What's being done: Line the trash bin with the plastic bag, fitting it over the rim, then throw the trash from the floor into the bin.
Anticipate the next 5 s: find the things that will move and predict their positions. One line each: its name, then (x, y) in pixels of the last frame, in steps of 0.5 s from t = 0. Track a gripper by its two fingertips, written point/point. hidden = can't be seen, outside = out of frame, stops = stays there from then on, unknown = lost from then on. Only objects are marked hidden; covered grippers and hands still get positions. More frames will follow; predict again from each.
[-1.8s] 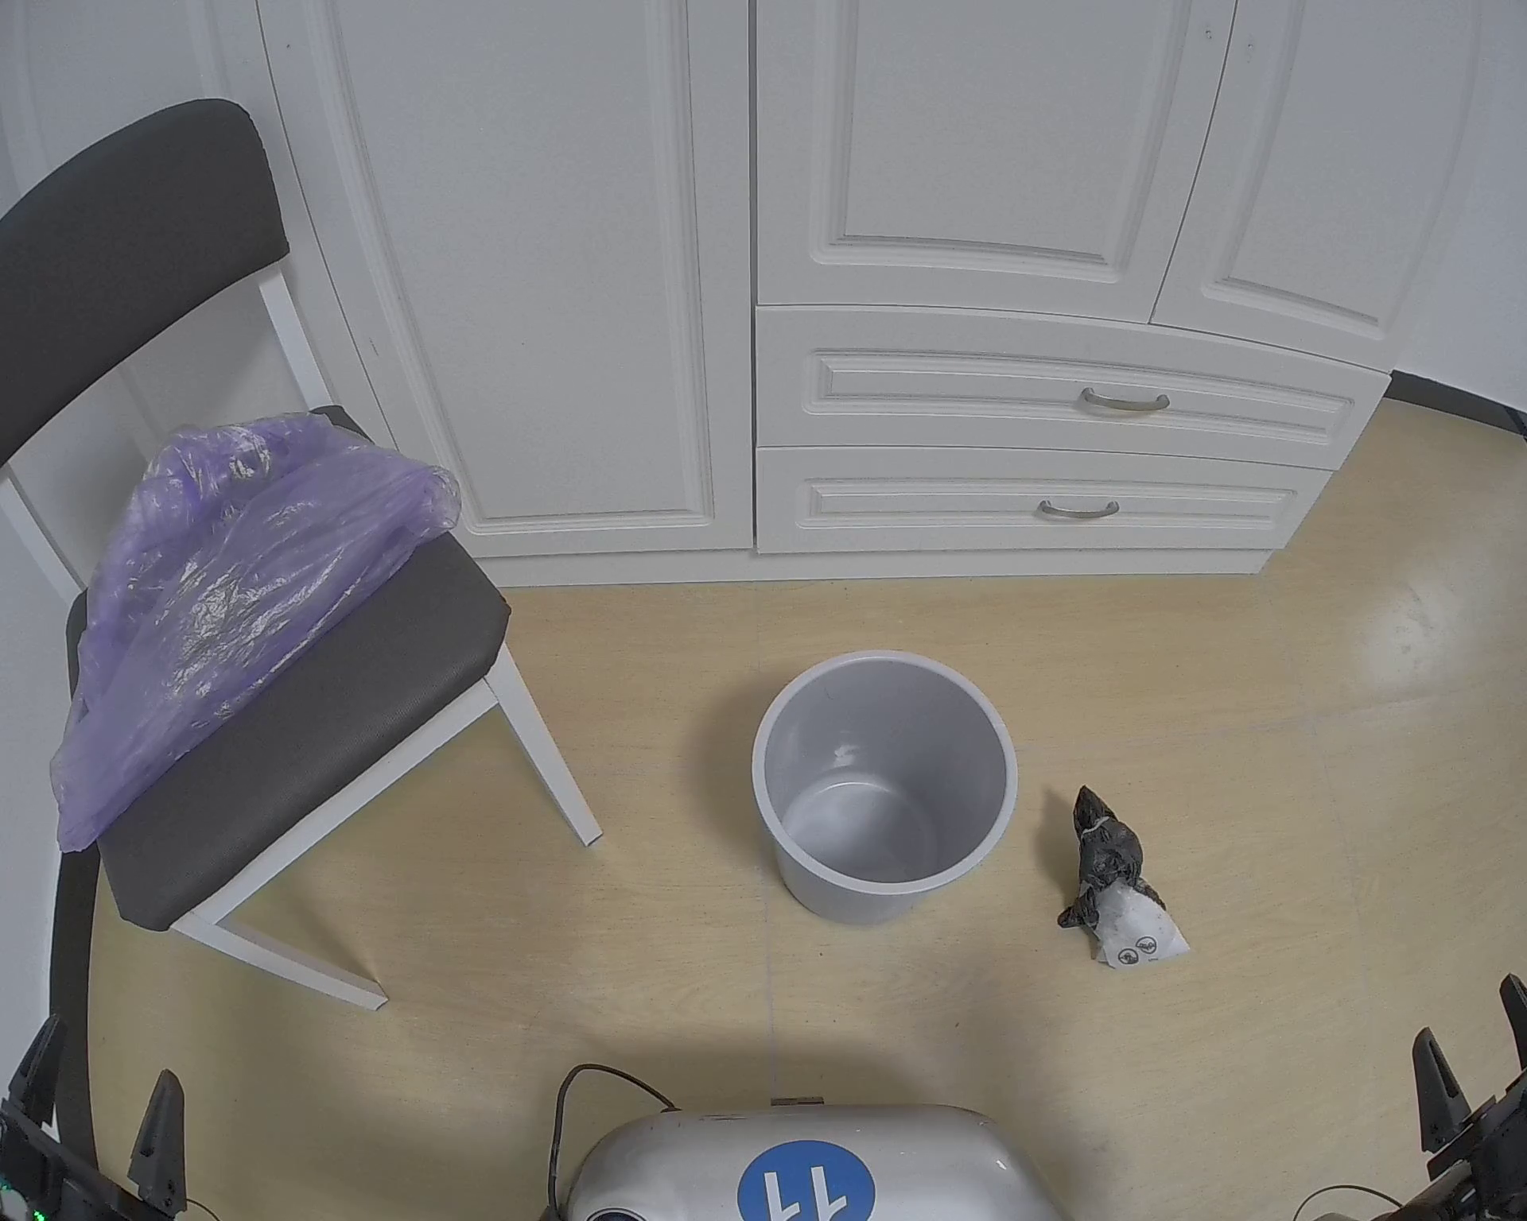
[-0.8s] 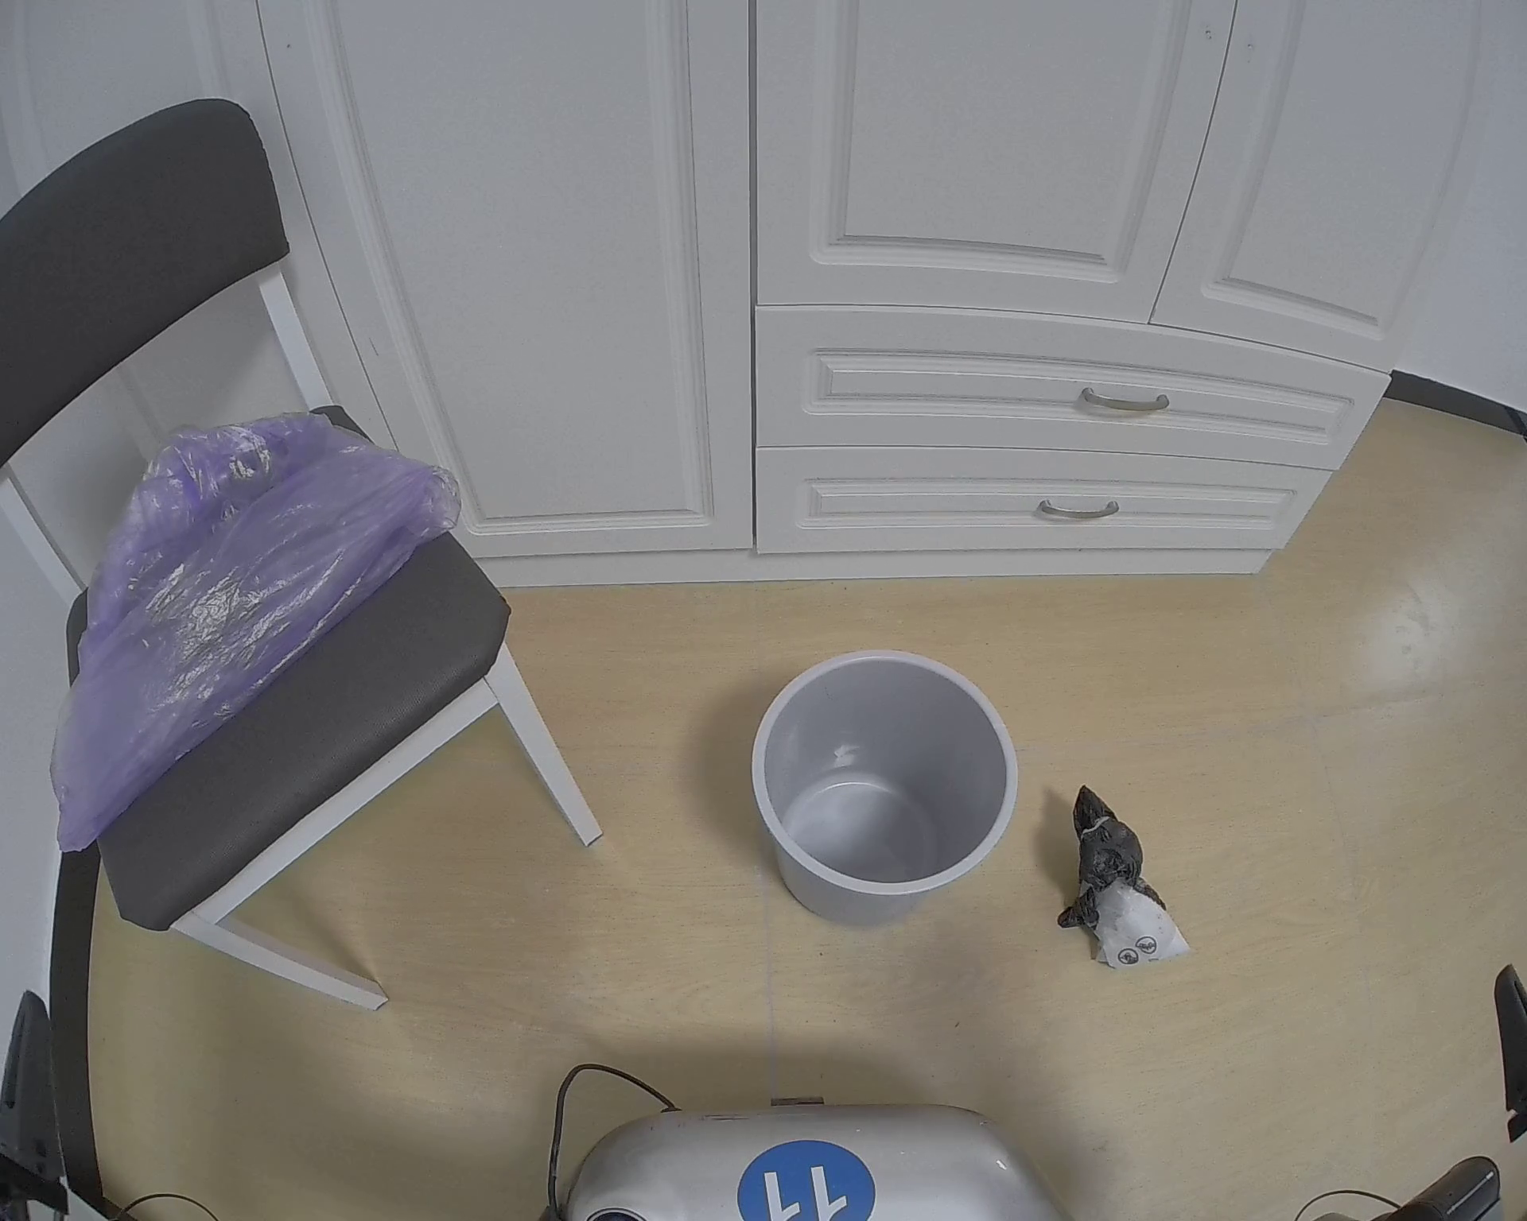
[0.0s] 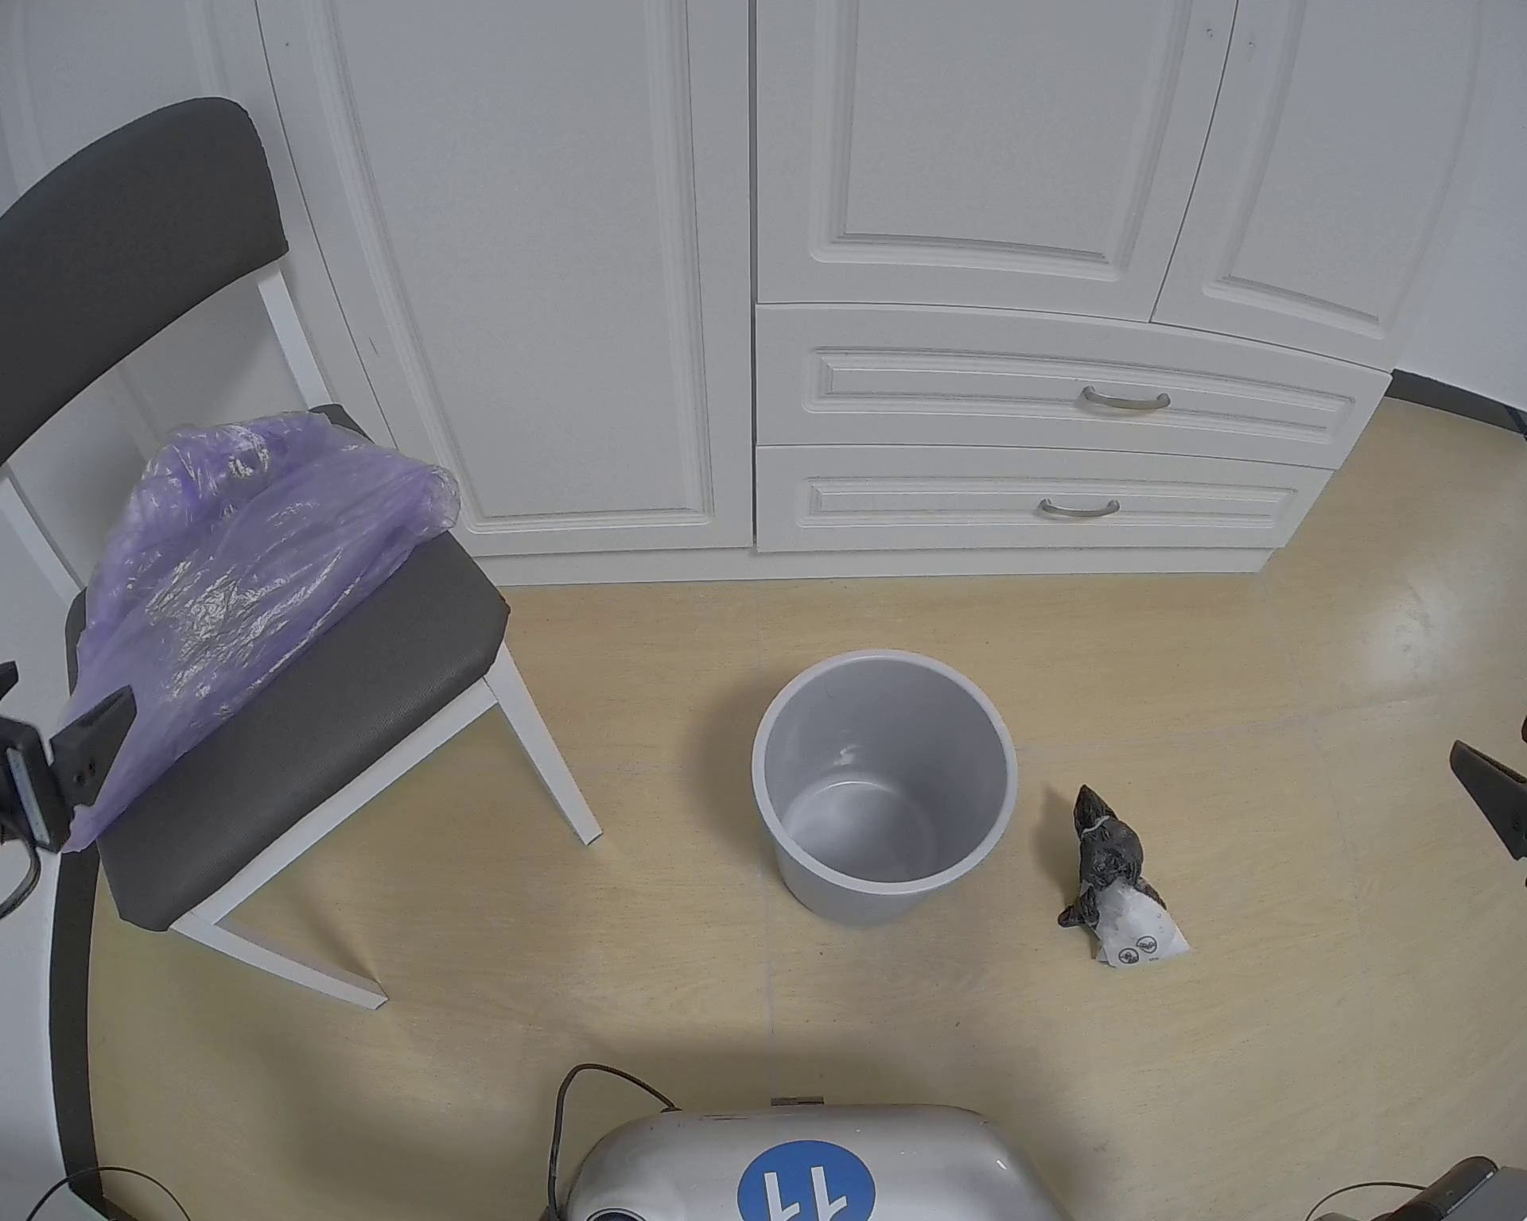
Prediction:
purple plastic bag: (231, 591) (231, 591) (231, 591) (231, 591) (231, 590) (231, 587) (232, 584) (249, 565) (310, 558) (403, 595) (497, 632)
robot's left gripper: (17, 679)/(130, 702) (16, 710)/(115, 757) (2, 814)/(88, 863) (6, 793)/(87, 834) (4, 768)/(81, 776) (13, 768)/(88, 768) (56, 765)/(70, 765) (83, 751)/(87, 751) (179, 679)/(185, 679) (364, 605)/(371, 606) (445, 622)/(454, 625)
robot's right gripper: (1459, 751)/(1525, 727) (1405, 756)/(1479, 738) (1382, 773)/(1458, 757) (1376, 770)/(1453, 756) (1385, 759)/(1460, 747) (1390, 757)/(1464, 744) (1392, 754)/(1466, 741) (1398, 747)/(1471, 733) (1418, 728)/(1487, 713) (1420, 722)/(1489, 698) (1394, 730)/(1470, 695)

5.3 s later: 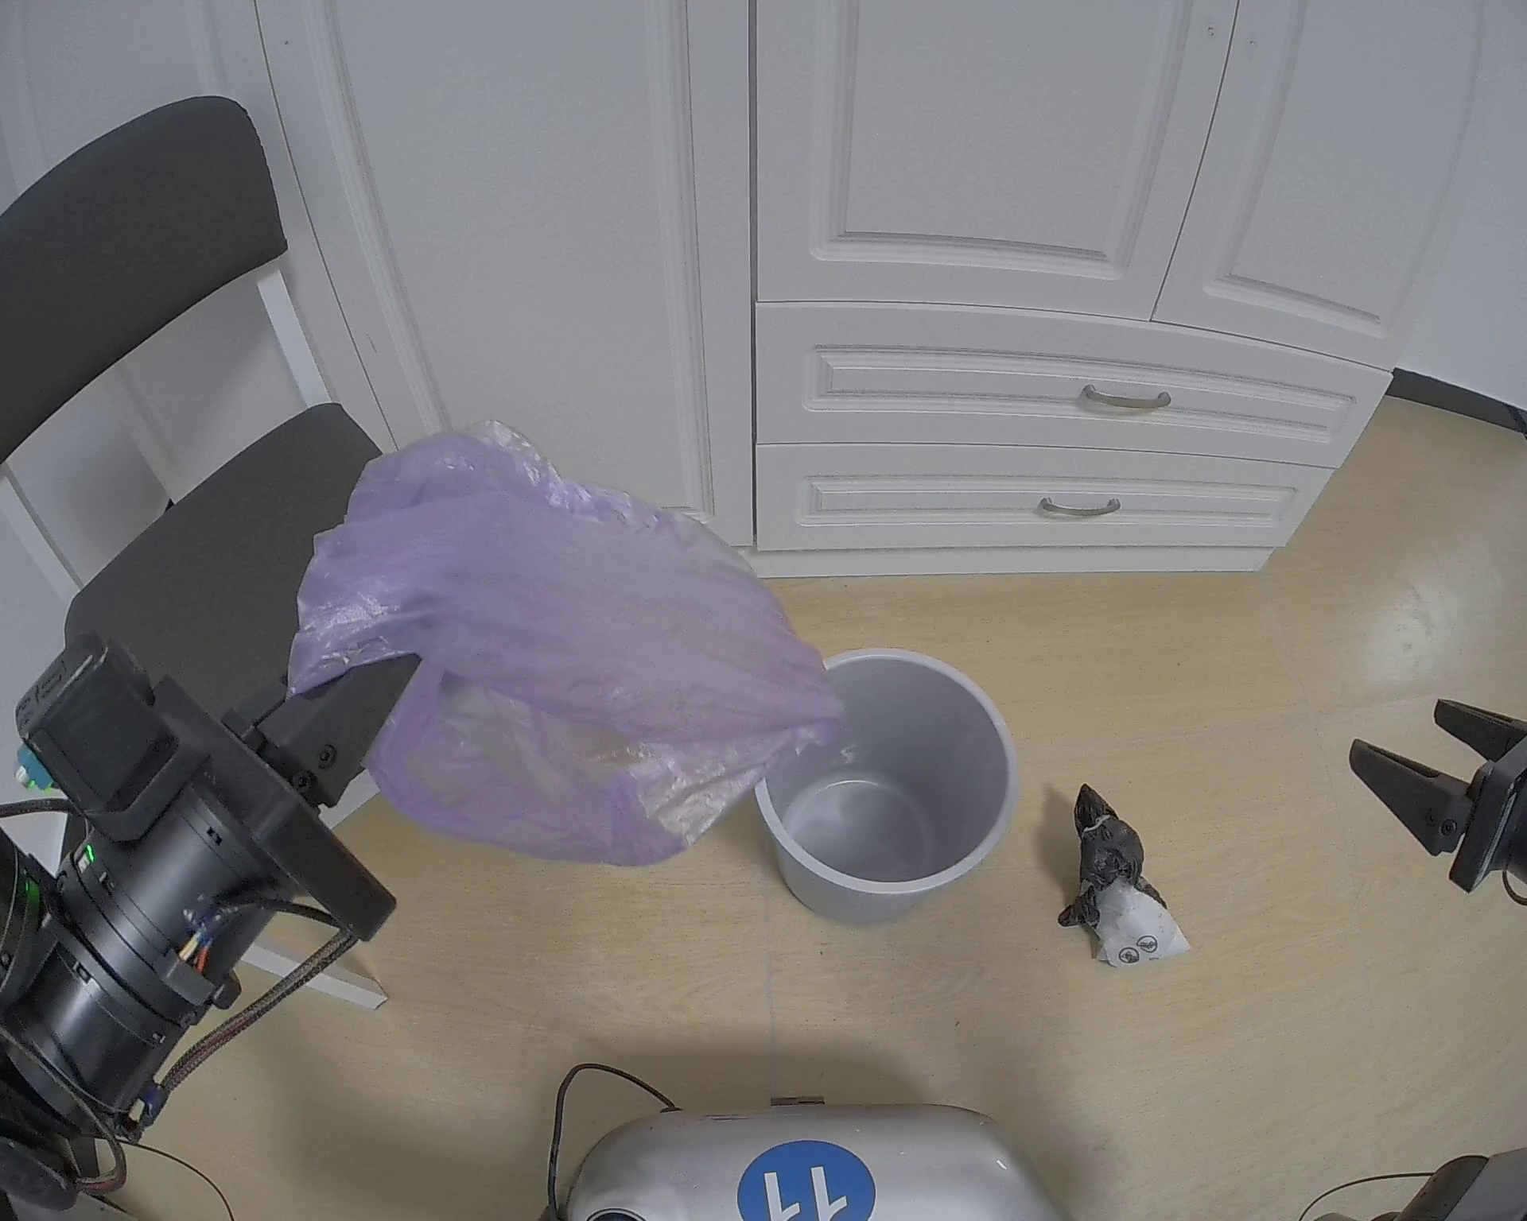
purple plastic bag: (554, 653) (591, 727) (657, 724) (718, 690) (728, 613) (749, 630) (804, 673) (947, 806) (958, 815) (936, 814) (926, 832)
robot's left gripper: (424, 616)/(433, 619) (456, 654)/(465, 660) (560, 432)/(570, 431) (600, 338)/(611, 333) (623, 314)/(635, 308) (635, 329)/(647, 323) (660, 418)/(673, 415) (695, 703)/(705, 705) (617, 802)/(625, 804) (555, 771)/(563, 773) (545, 731)/(552, 734)
robot's right gripper: (1359, 749)/(1439, 710) (1274, 787)/(1362, 744) (1114, 934)/(1214, 861) (987, 987)/(1095, 921) (941, 835)/(1052, 825) (948, 784)/(1046, 792) (1047, 769)/(1053, 770) (1177, 733)/(1182, 734) (1257, 725)/(1262, 724) (1299, 812)/(1304, 809) (1298, 807)/(1303, 803)

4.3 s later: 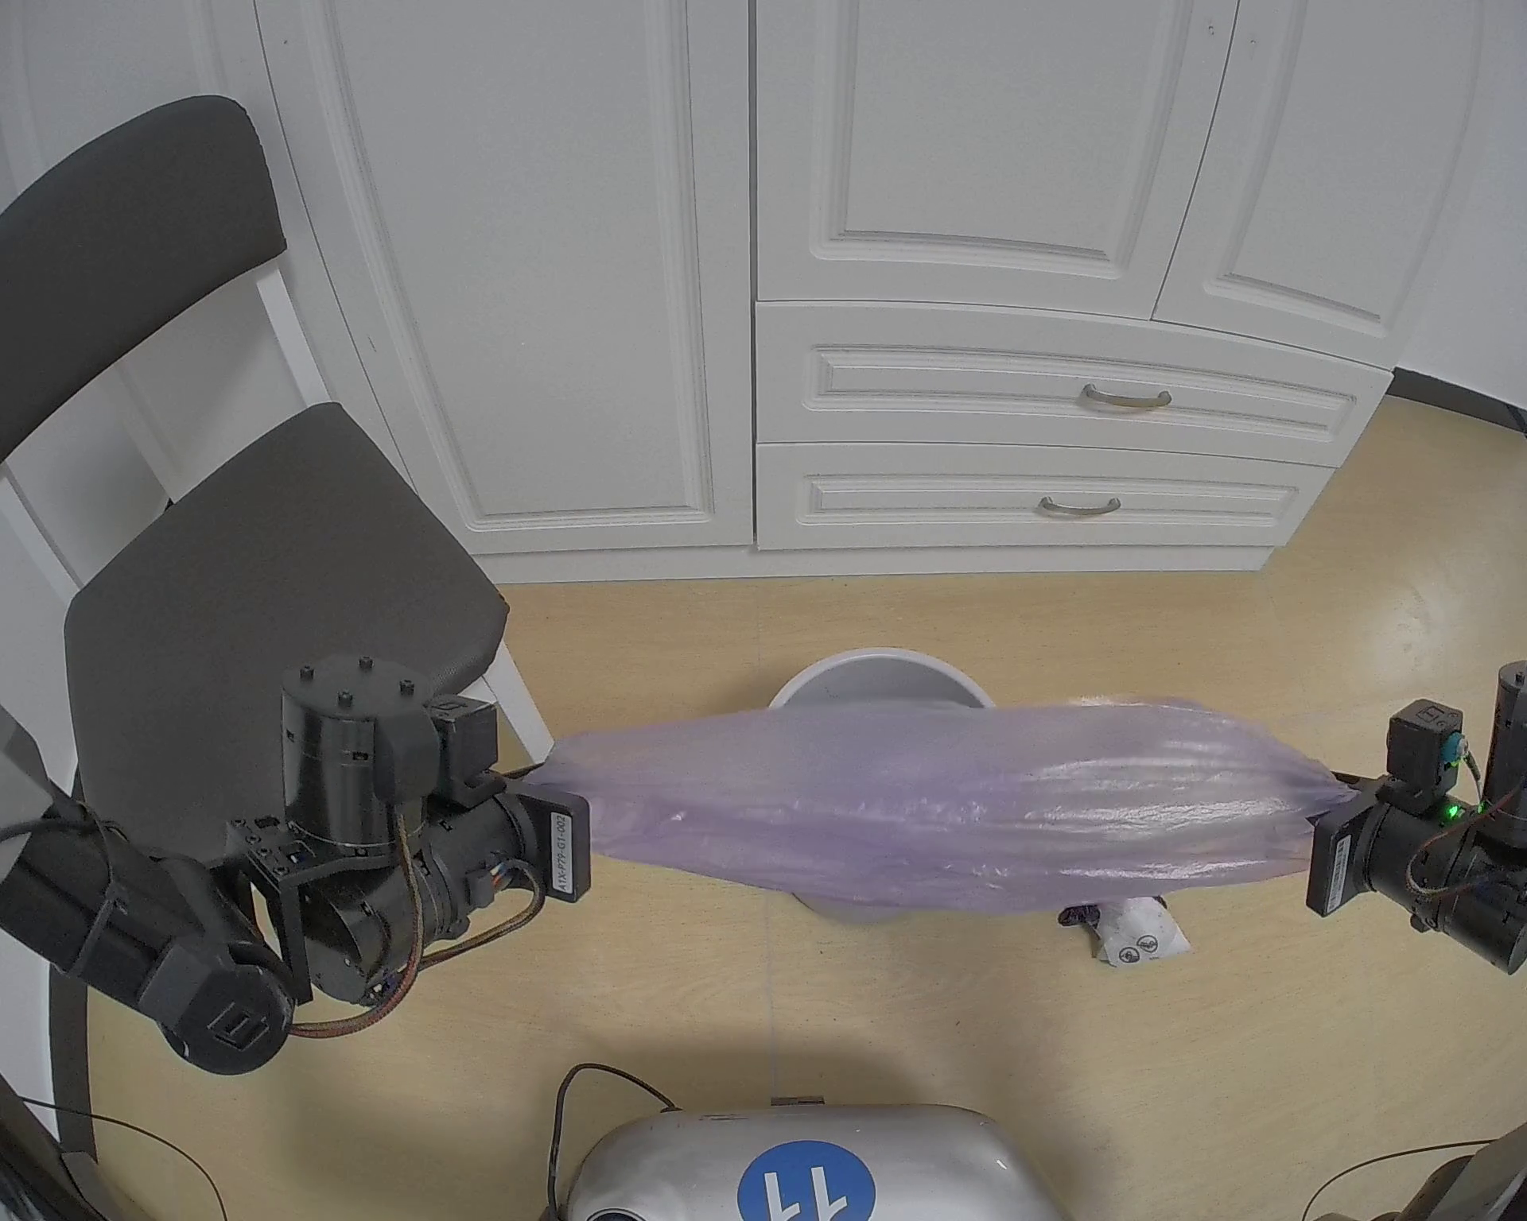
purple plastic bag: (940, 806) (930, 825) (926, 794) (938, 764) (909, 770) (889, 776) (884, 776) (883, 774) (883, 774) (883, 776) (890, 804)
robot's left gripper: (567, 779)/(575, 780) (548, 768)/(556, 771) (632, 624)/(641, 627) (905, 644)/(915, 647) (920, 676)/(929, 677) (880, 684)/(887, 684) (844, 678)/(851, 678) (840, 678)/(846, 677) (750, 661)/(756, 659) (680, 663)/(686, 662) (672, 759)/(677, 760)
robot's right gripper: (1288, 782)/(1294, 779) (1301, 829)/(1307, 826) (1253, 691)/(1258, 687) (1072, 684)/(1078, 681) (969, 696)/(974, 695) (956, 703)/(960, 704) (932, 698)/(936, 699) (990, 705)/(994, 707) (1092, 708)/(1096, 709) (1121, 746)/(1125, 746) (1131, 802)/(1136, 801)

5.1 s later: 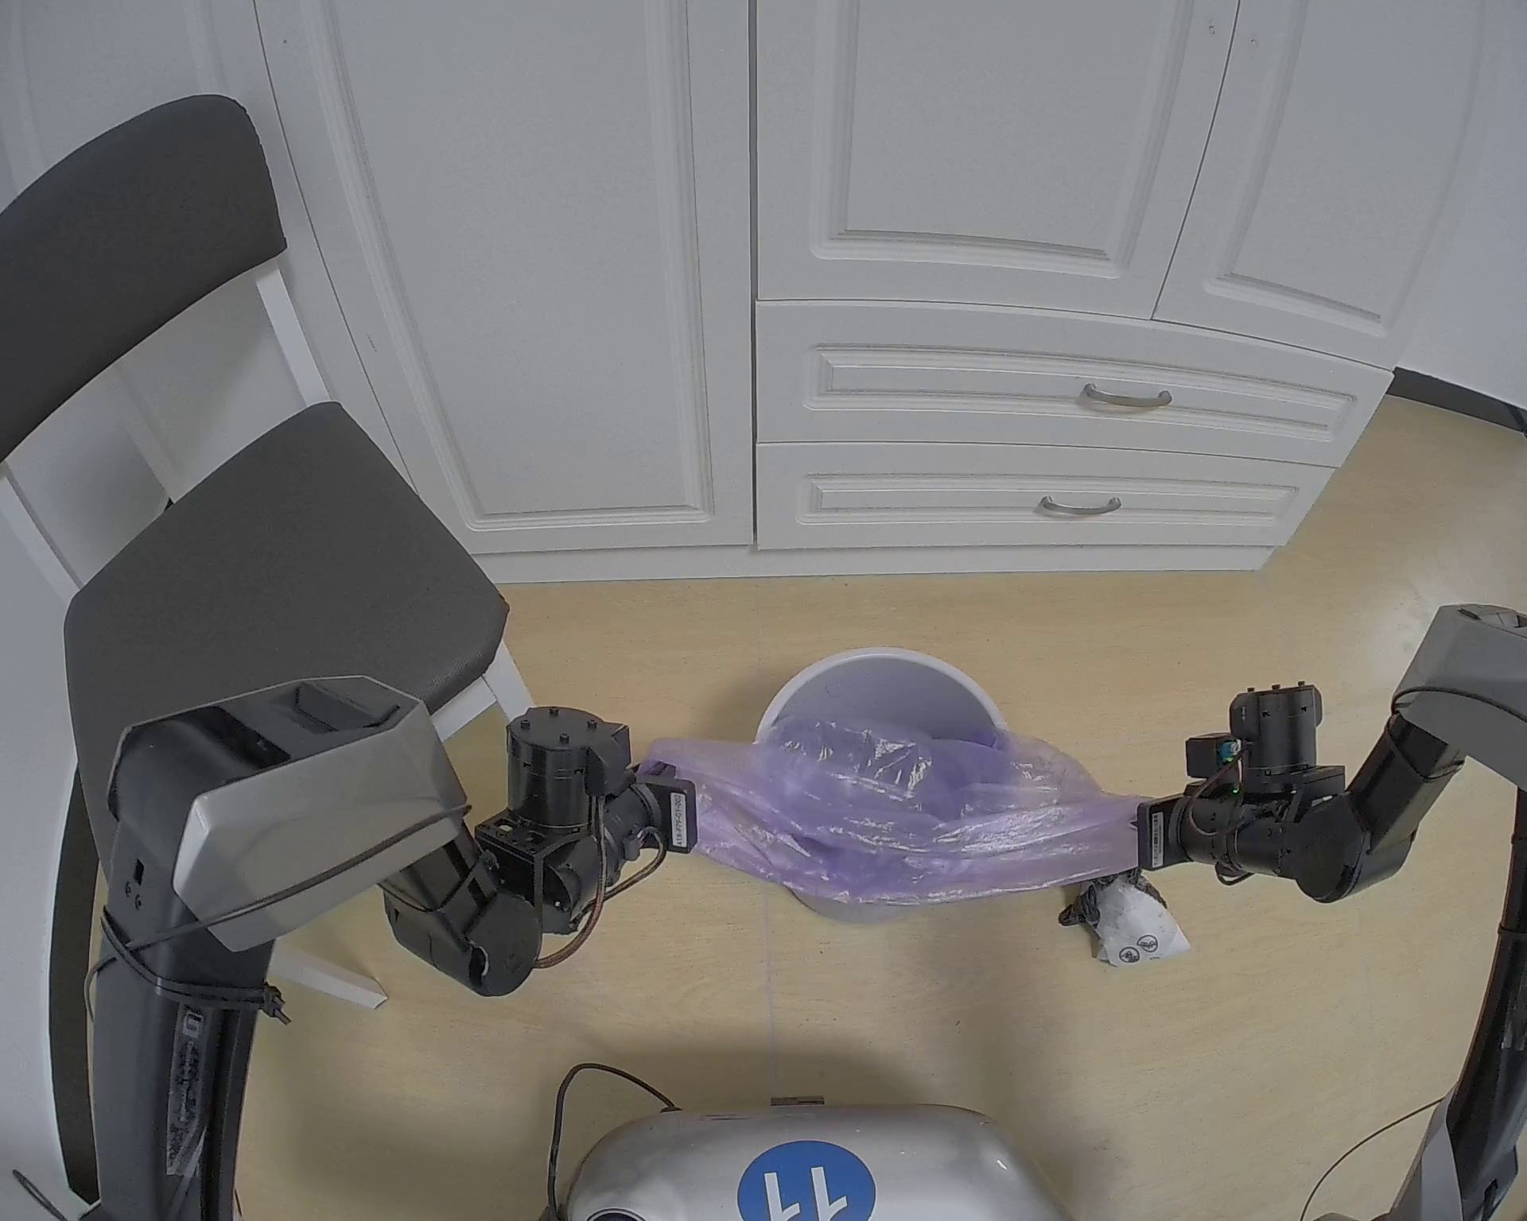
purple plastic bag: (892, 813) (894, 823) (893, 828) (892, 829) (890, 827) (888, 825) (878, 815) (869, 804) (859, 794) (867, 817) (867, 846)
robot's left gripper: (665, 769)/(671, 770) (657, 780)/(663, 781) (665, 806)/(671, 807) (666, 754)/(671, 754) (654, 780)/(660, 780) (619, 802)/(625, 804) (637, 837)/(643, 839) (646, 784)/(652, 784) (639, 698)/(645, 698) (634, 776)/(640, 777) (632, 823)/(637, 825)
robot's right gripper: (1135, 816)/(1140, 815) (1147, 840)/(1152, 838) (1138, 853)/(1142, 851) (1083, 809)/(1087, 808) (1111, 837)/(1115, 836) (1159, 837)/(1163, 836) (1132, 875)/(1136, 873) (1081, 825)/(1086, 824) (1074, 795)/(1078, 795) (1111, 861)/(1115, 860) (1106, 924)/(1110, 923)

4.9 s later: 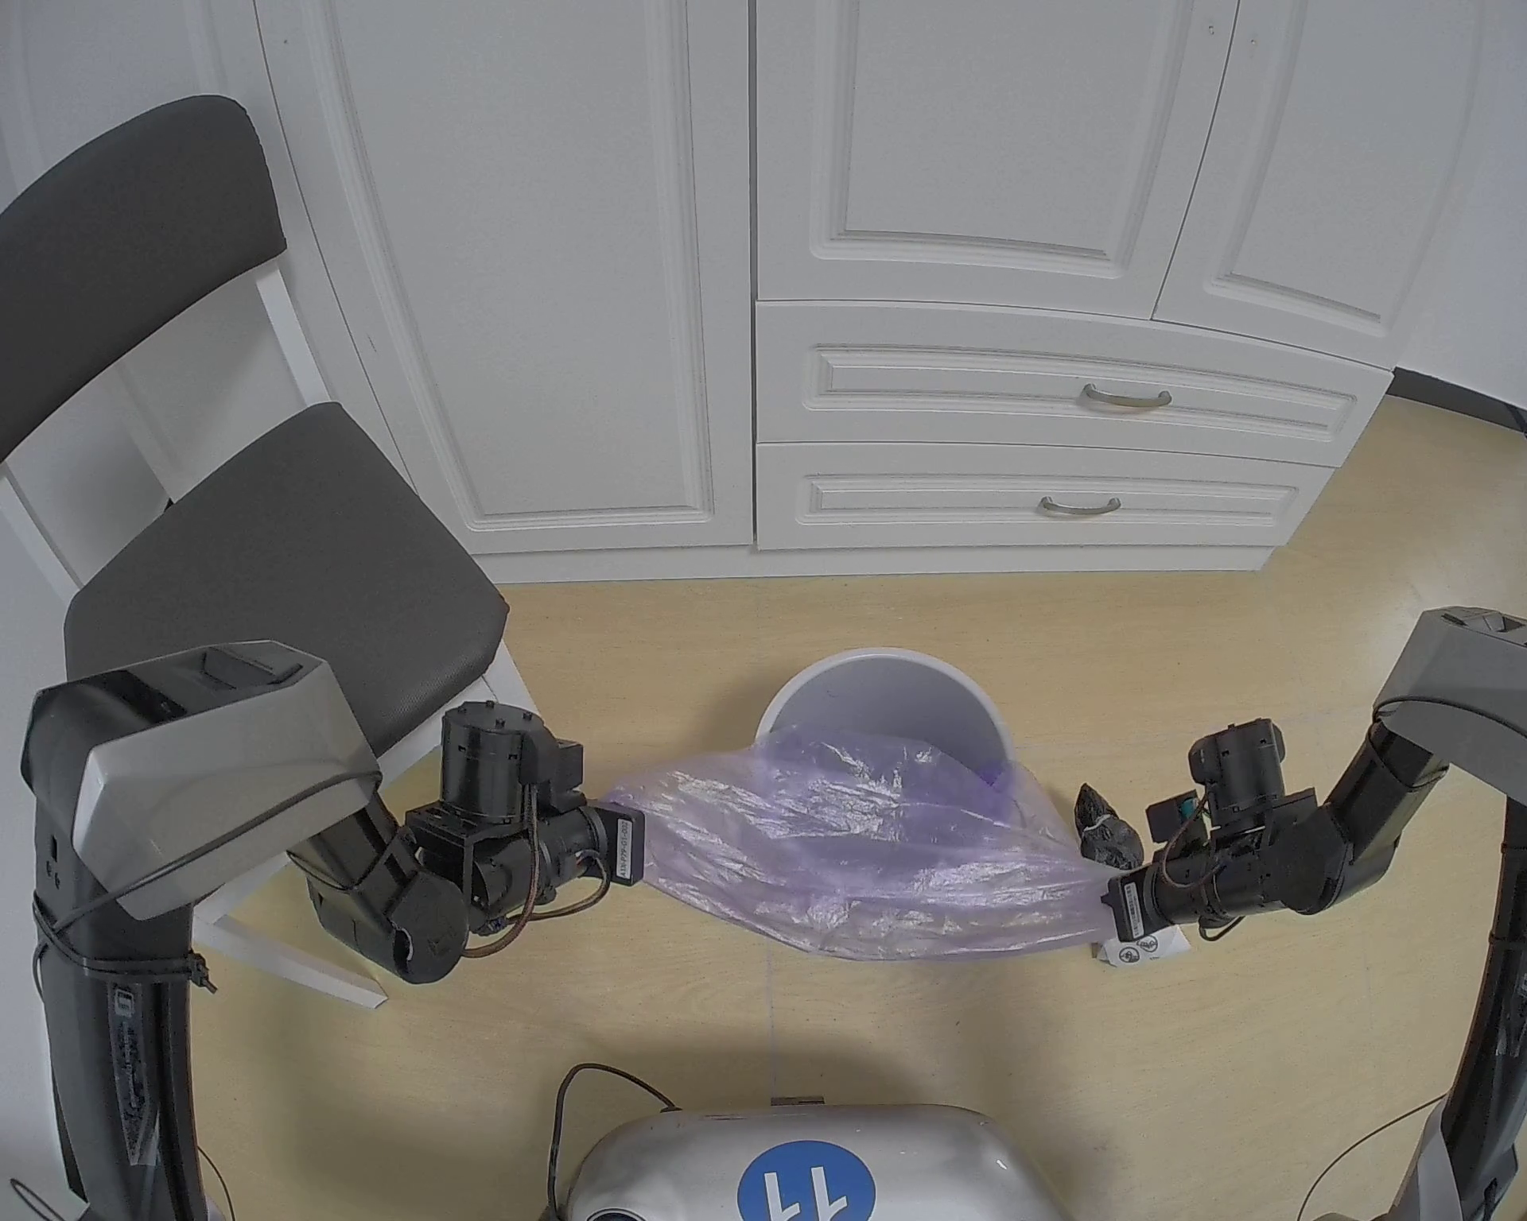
purple plastic bag: (868, 849) (859, 832) (856, 831) (856, 824) (862, 826) (867, 824) (865, 827) (867, 826) (868, 825) (868, 813) (872, 788)
robot's left gripper: (628, 810)/(634, 811) (633, 782)/(638, 783) (645, 722)/(651, 722) (624, 756)/(630, 757) (649, 765)/(655, 765) (667, 740)/(673, 740) (668, 752)/(673, 752) (601, 766)/(707, 762) (590, 758)/(696, 753) (592, 751)/(698, 746) (598, 728)/(704, 724)
robot's right gripper: (1107, 901)/(1111, 899) (1068, 873)/(1072, 872) (1041, 836)/(1046, 836) (1059, 854)/(1064, 853) (1051, 866)/(1086, 859) (1052, 868)/(1126, 833) (942, 892)/(1031, 810) (880, 896)/(957, 793) (864, 898)/(937, 802) (888, 810)/(892, 806) (895, 692)/(900, 689)

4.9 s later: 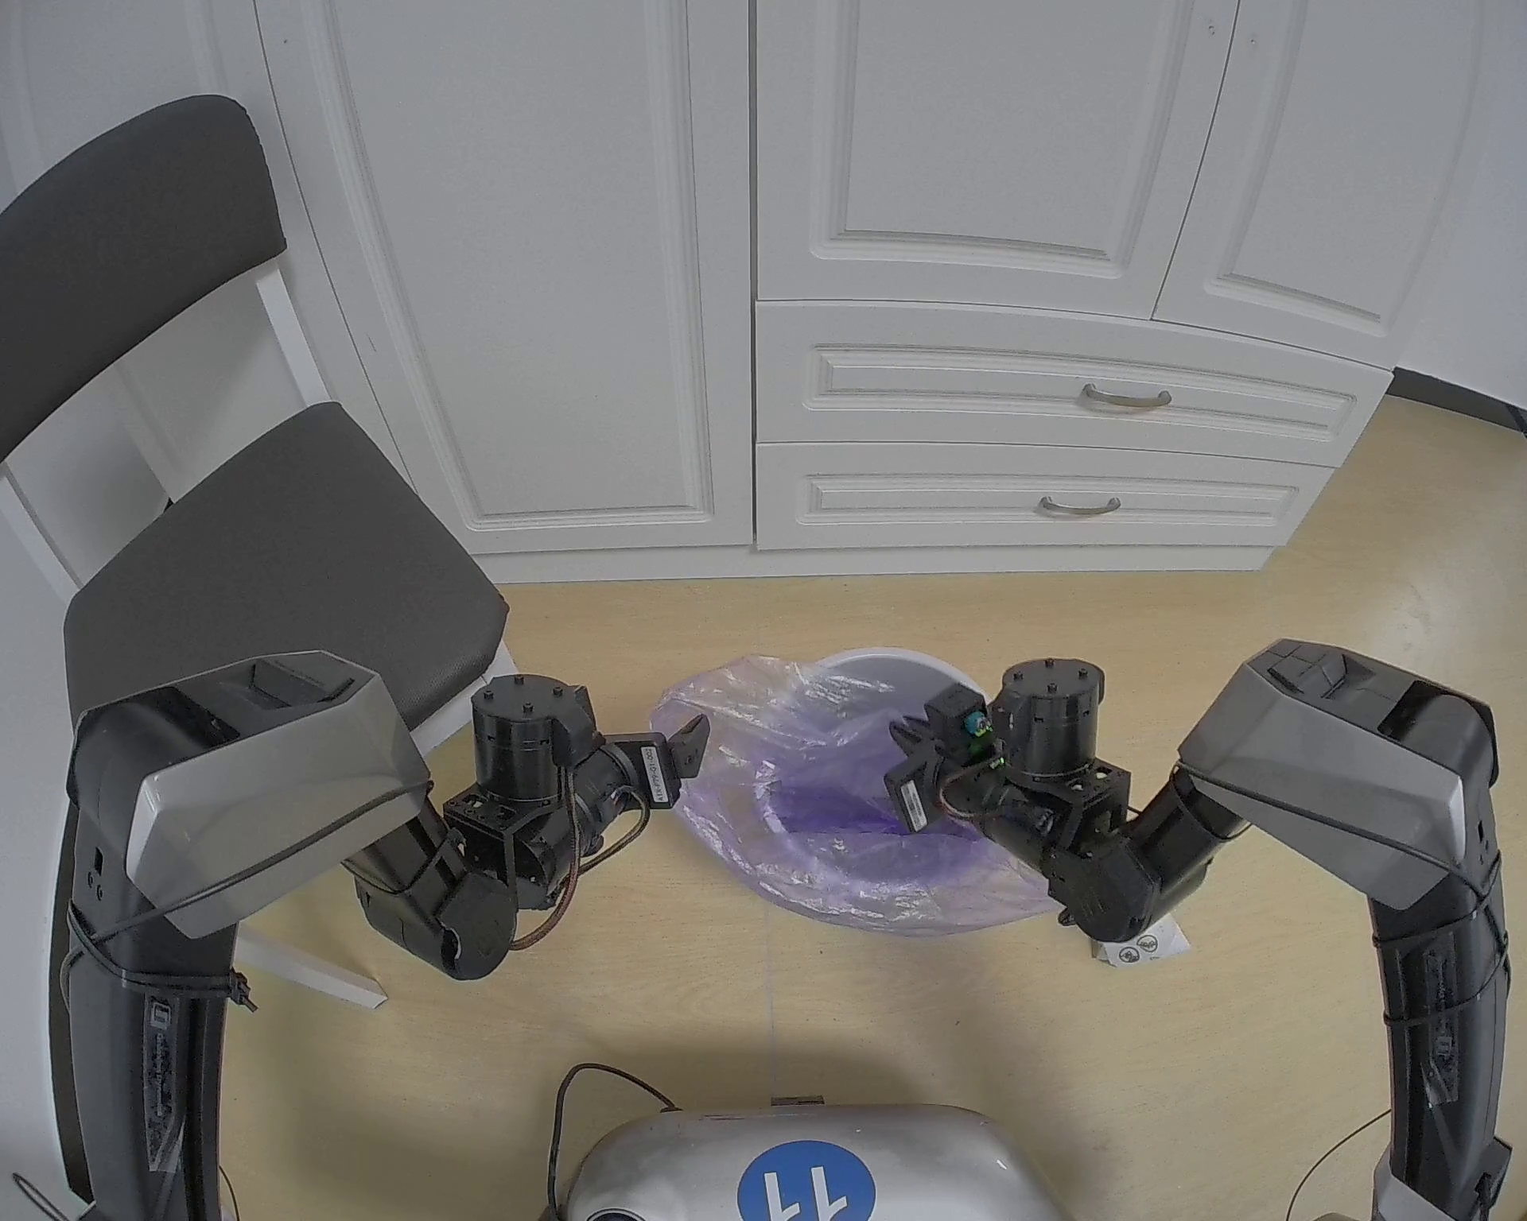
purple plastic bag: (868, 796) (888, 756) (910, 737) (909, 728) (909, 733) (914, 737) (914, 737) (914, 735) (908, 730) (899, 736) (891, 754)
robot's left gripper: (595, 734)/(701, 728) (612, 726)/(717, 730) (617, 721)/(722, 728) (626, 729)/(732, 737) (623, 727)/(733, 736) (595, 699)/(717, 704) (640, 689)/(769, 697) (700, 668)/(823, 681) (687, 626)/(800, 632) (640, 661)/(743, 663) (628, 706)/(725, 709)
robot's right gripper: (896, 731)/(901, 727) (913, 608)/(918, 607) (963, 614)/(967, 614) (912, 565)/(993, 573) (910, 604)/(1004, 605) (1004, 646)/(1101, 643) (1023, 681)/(1116, 676) (1023, 708)/(1112, 703) (1037, 708)/(1120, 708) (1028, 711)/(1107, 720) (1028, 738)/(1106, 746)

